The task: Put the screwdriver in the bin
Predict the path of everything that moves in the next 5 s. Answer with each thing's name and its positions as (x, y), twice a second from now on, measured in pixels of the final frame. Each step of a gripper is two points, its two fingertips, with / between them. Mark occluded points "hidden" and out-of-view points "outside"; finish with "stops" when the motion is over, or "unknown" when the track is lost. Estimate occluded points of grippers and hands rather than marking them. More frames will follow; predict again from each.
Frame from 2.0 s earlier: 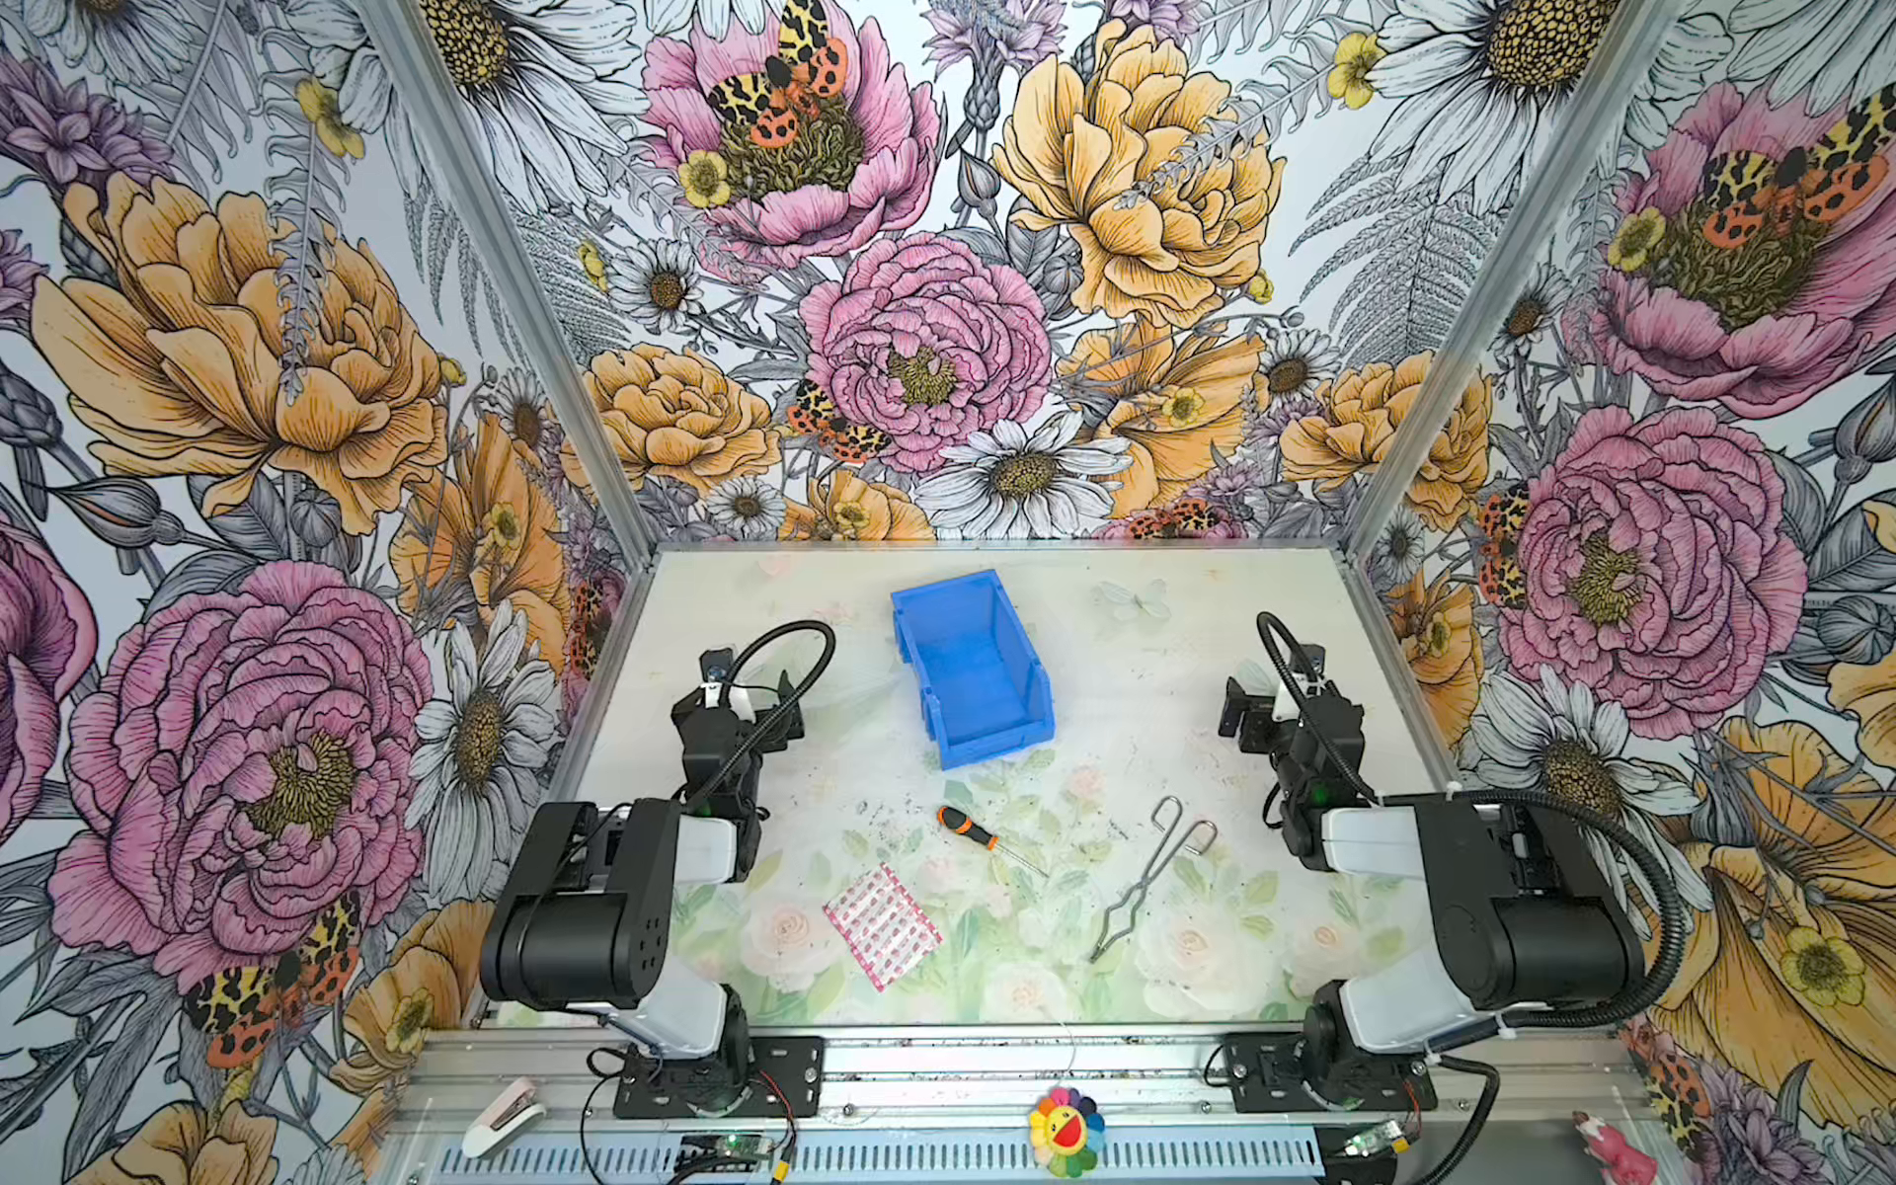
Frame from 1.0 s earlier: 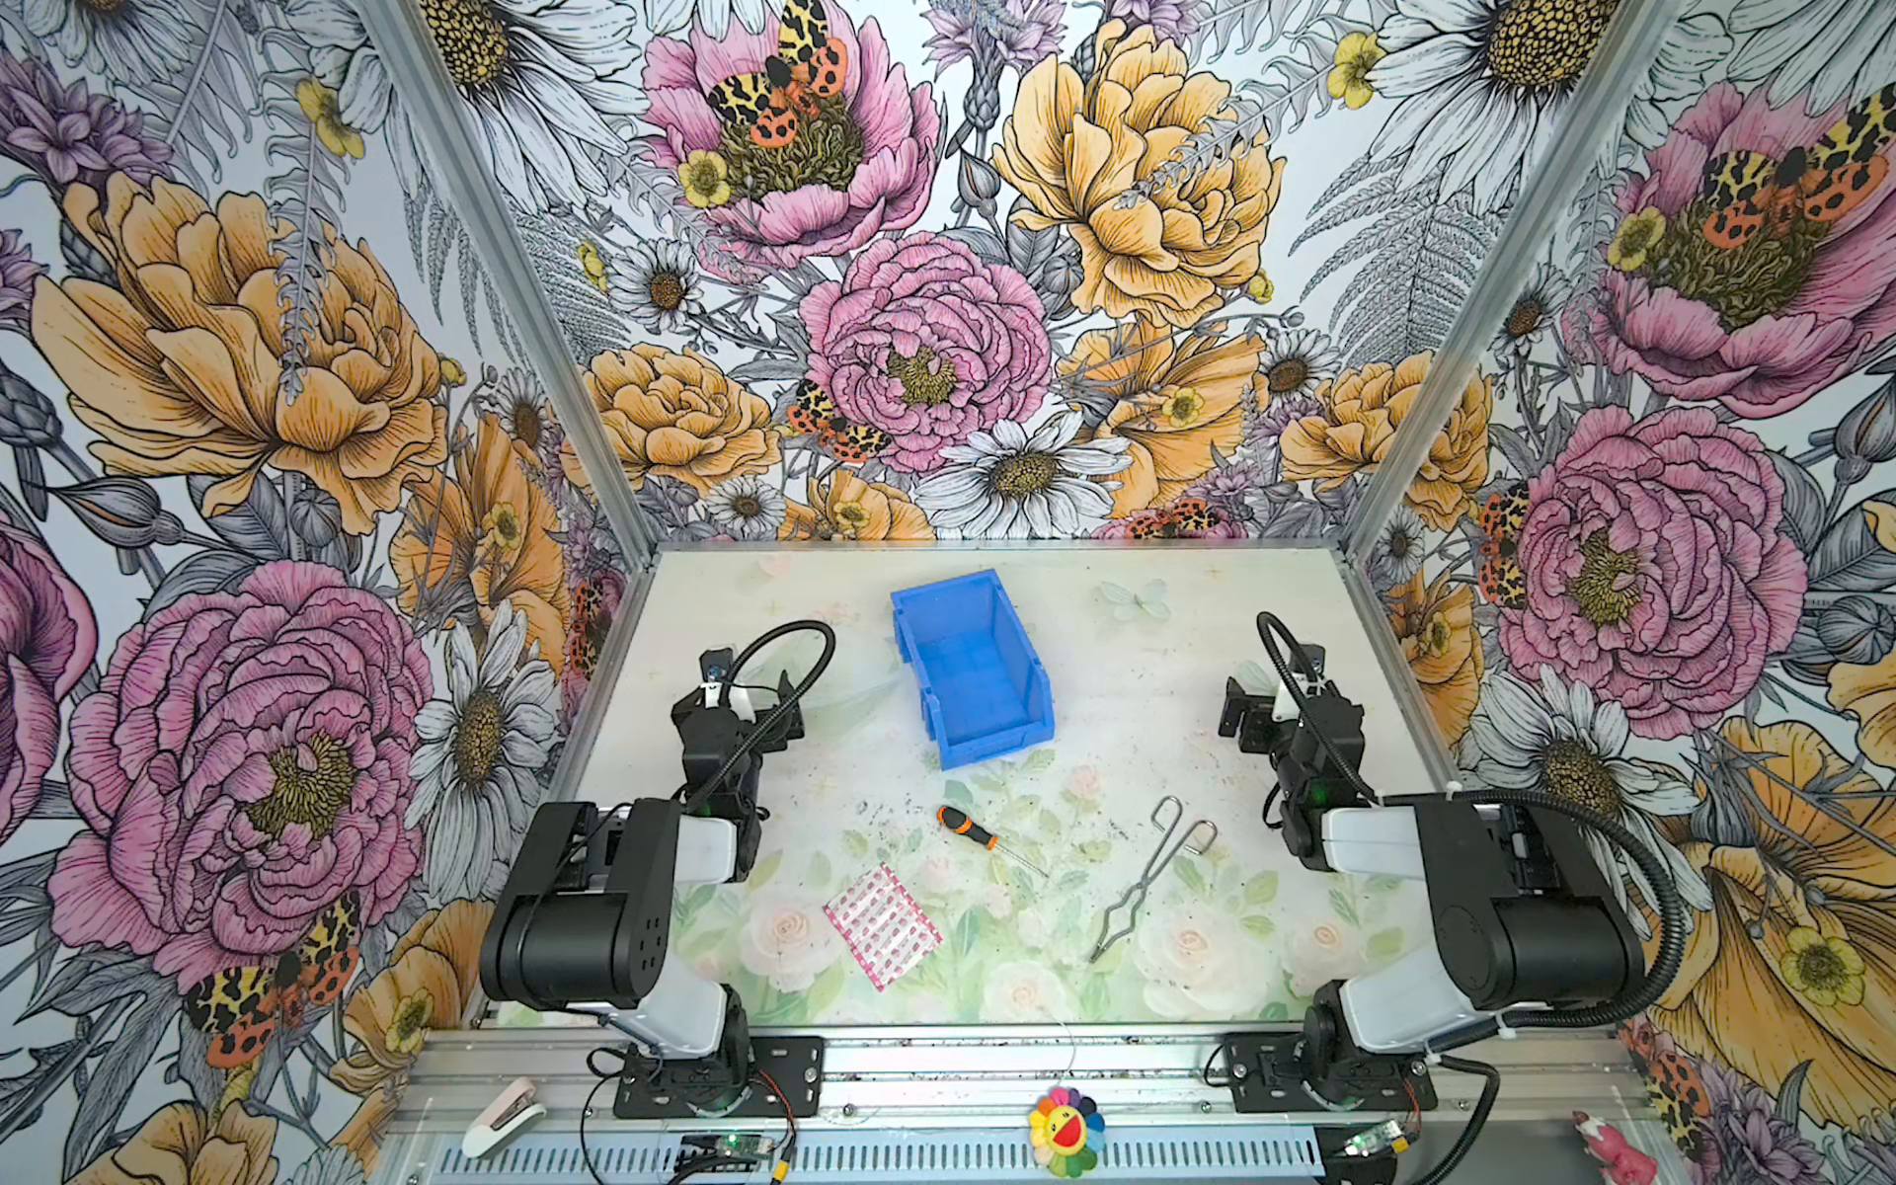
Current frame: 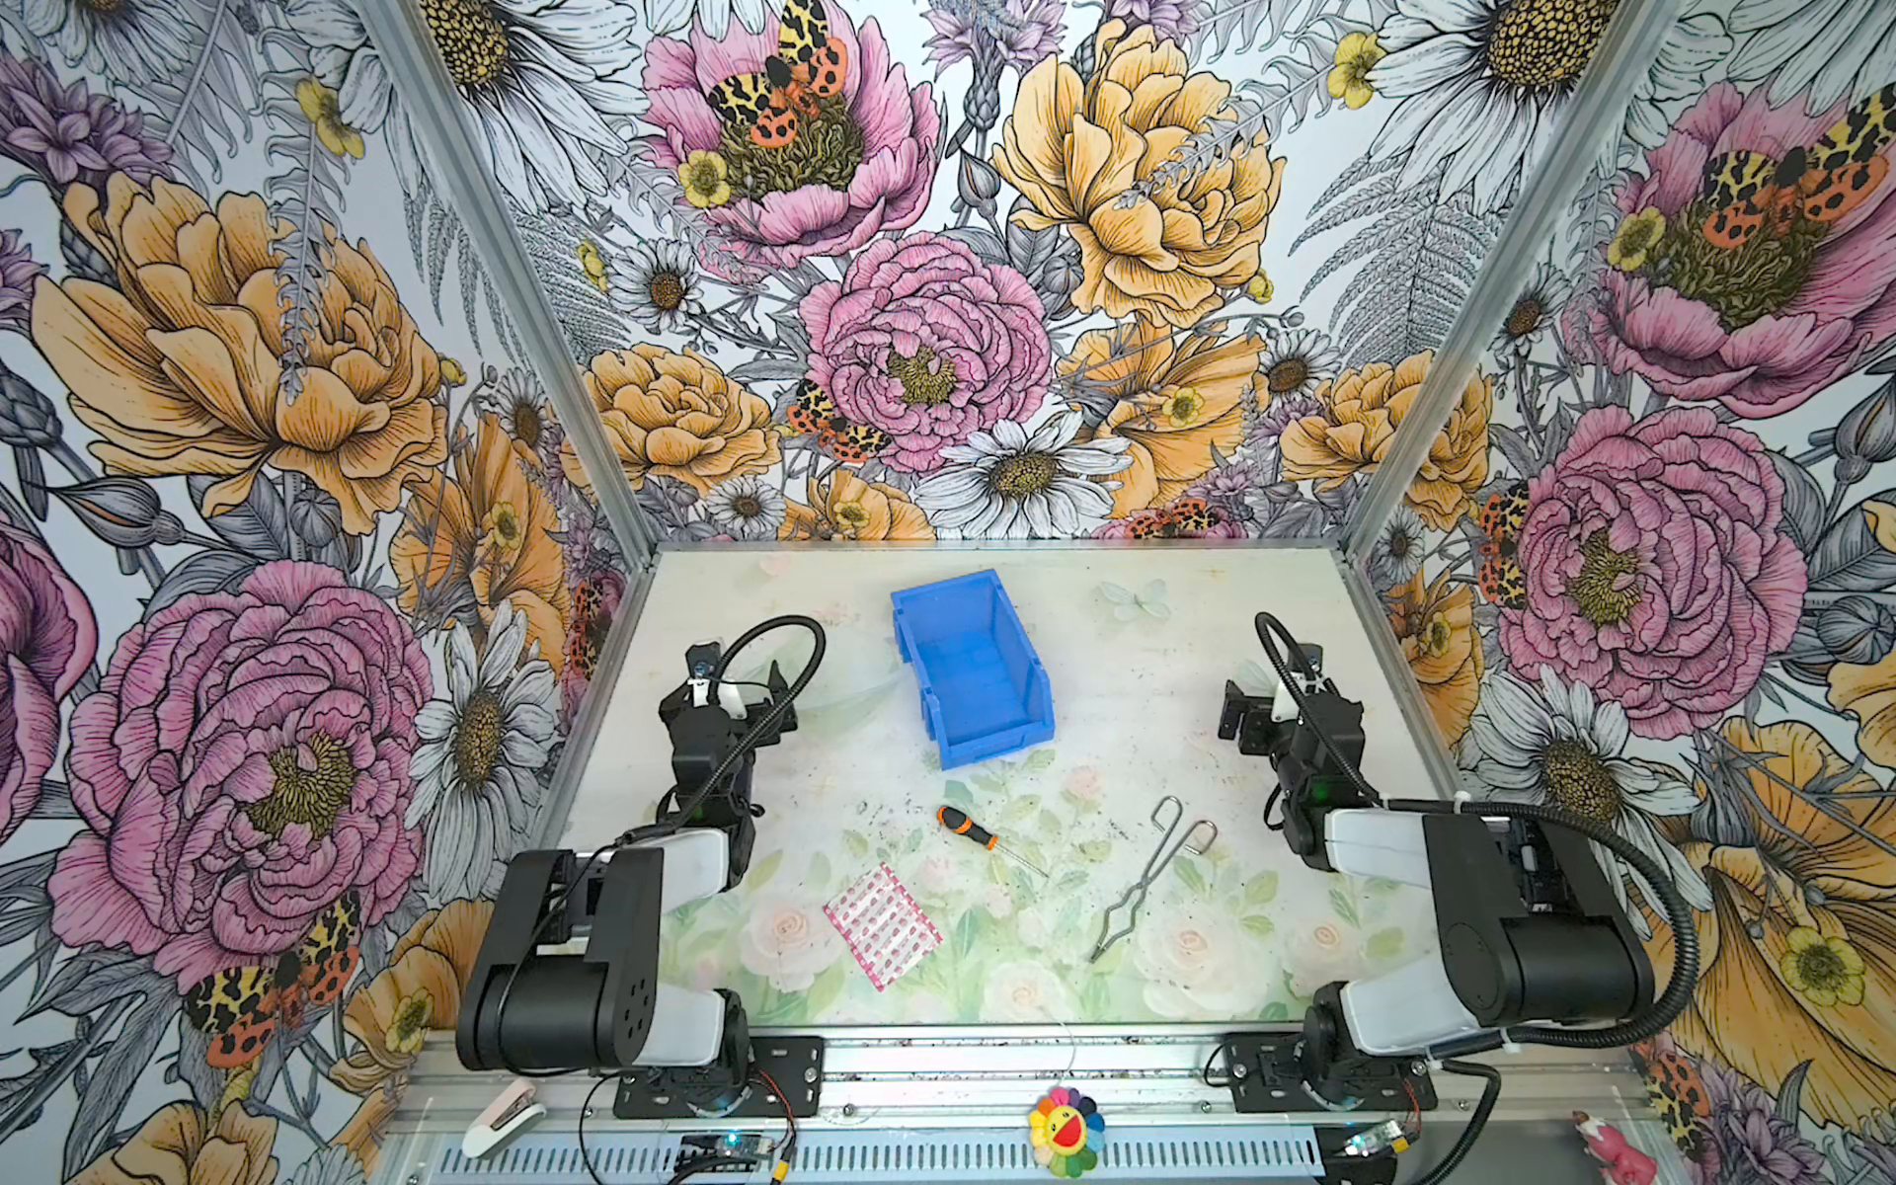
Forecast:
black and orange screwdriver: (978, 832) (978, 832) (978, 832) (978, 832) (978, 832) (978, 832) (978, 832) (978, 832) (978, 832) (992, 835) (1004, 782)
left gripper: (702, 670)/(776, 664) (699, 674)/(777, 669) (741, 680)/(823, 680) (804, 702)/(882, 709) (858, 770)/(930, 775) (880, 829)/(951, 827) (871, 853)/(936, 850) (866, 863)/(929, 860) (868, 868)/(933, 865) (865, 865)/(930, 862) (859, 847)/(924, 844)
right gripper: (1229, 684)/(1298, 681) (1229, 680)/(1298, 678) (1203, 680)/(1275, 678) (1147, 701)/(1220, 694) (1090, 775)/(1146, 749) (1034, 865)/(1070, 818) (998, 874)/(1028, 824) (975, 855)/(1000, 817) (972, 841)/(984, 824) (986, 844)/(998, 827) (998, 794)/(1013, 779)

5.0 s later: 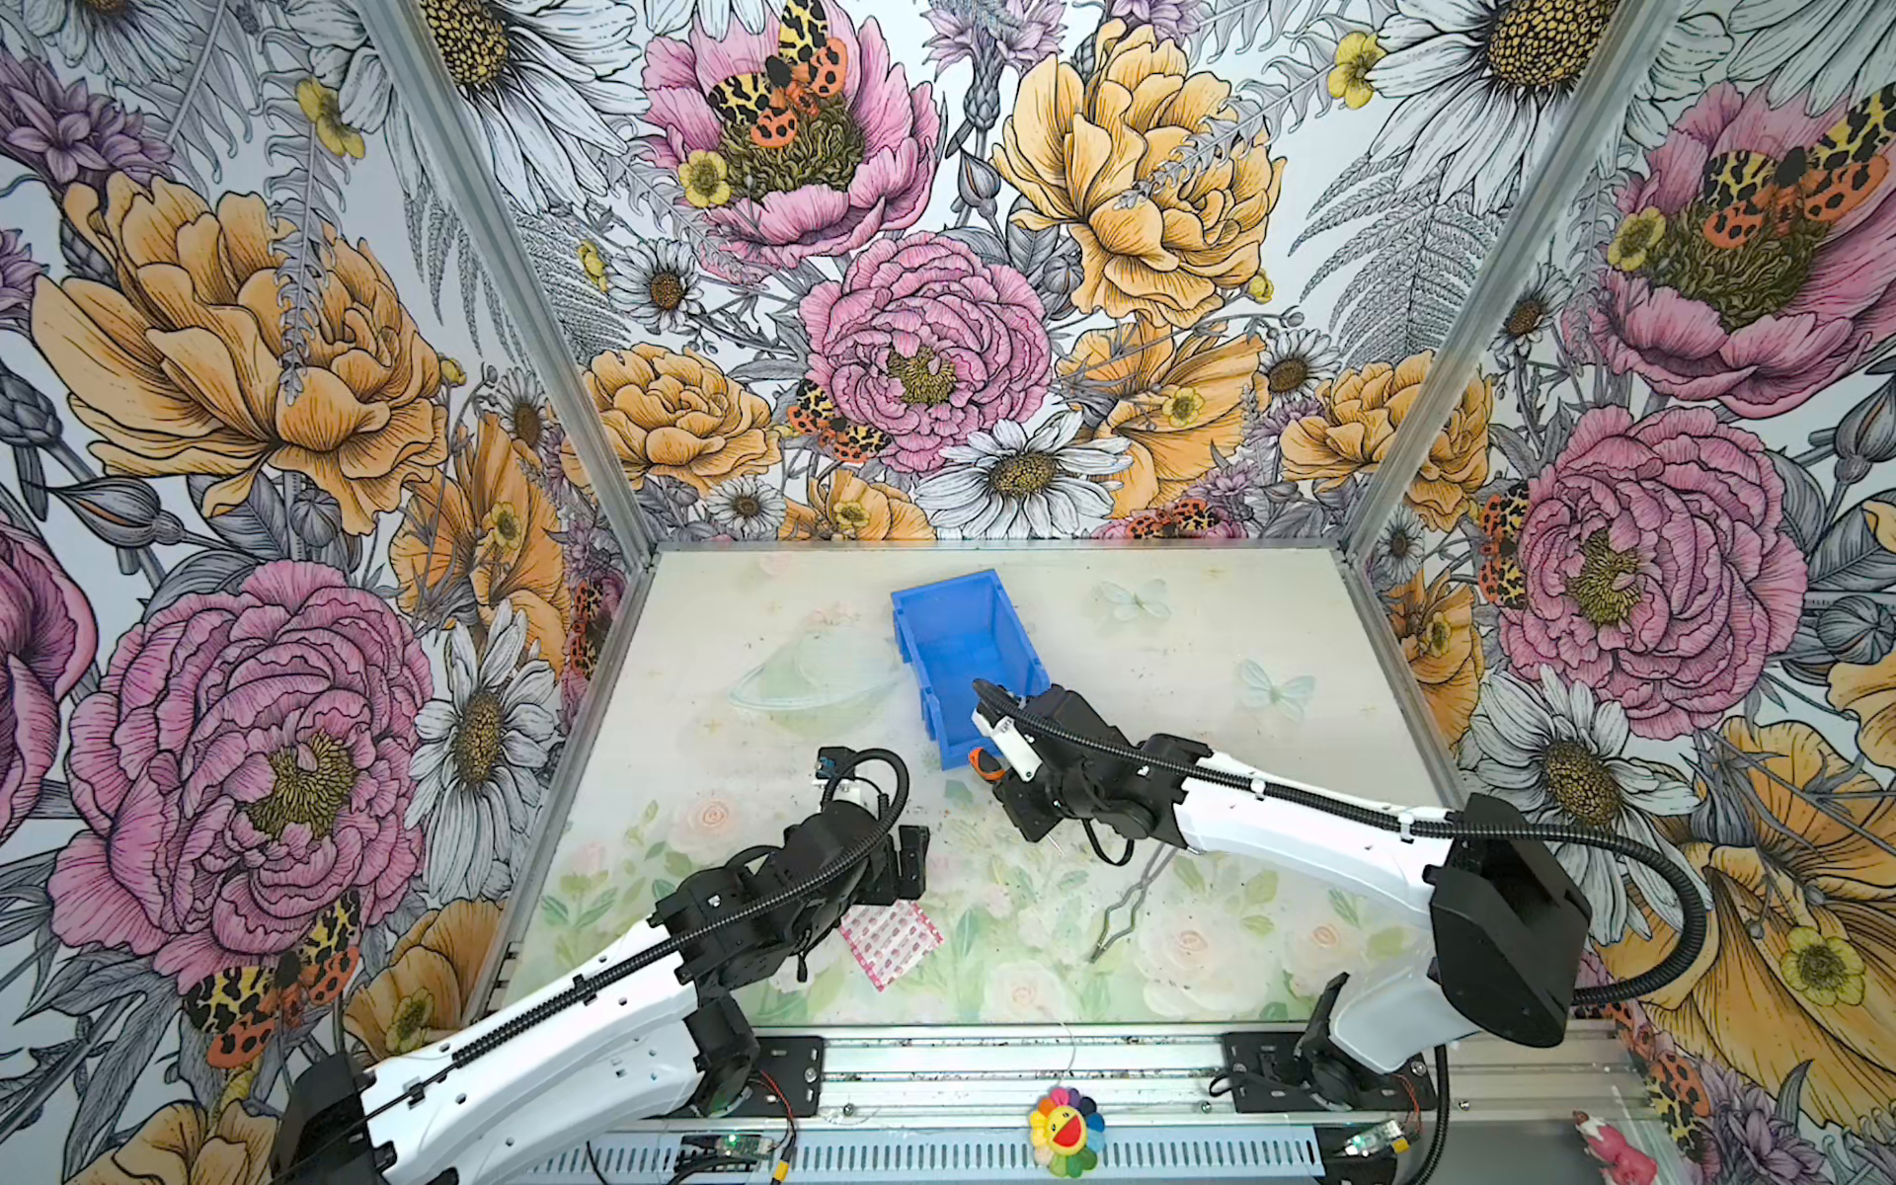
black and orange screwdriver: (1004, 782) (1020, 671) (1002, 620) (980, 624) (966, 643) (953, 673) stops
left gripper: (859, 847)/(924, 844) (877, 816)/(946, 816) (877, 787)/(948, 787) (854, 781)/(925, 781) (843, 783)/(914, 783) (835, 782)/(906, 782) (829, 761)/(901, 760) (799, 728)/(873, 725) (720, 693)/(791, 695) (714, 710)/(785, 713) (724, 670)/(792, 675)
right gripper: (998, 794)/(1013, 779) (1011, 685)/(1026, 671) (992, 631)/(1007, 620) (969, 633)/(984, 624) (956, 646)/(978, 635) (940, 649)/(990, 629) (946, 614)/(1009, 599) (1025, 616)/(1093, 604) (1205, 641)/(1276, 643) (1265, 698)/(1330, 707) (1258, 695)/(1326, 701)

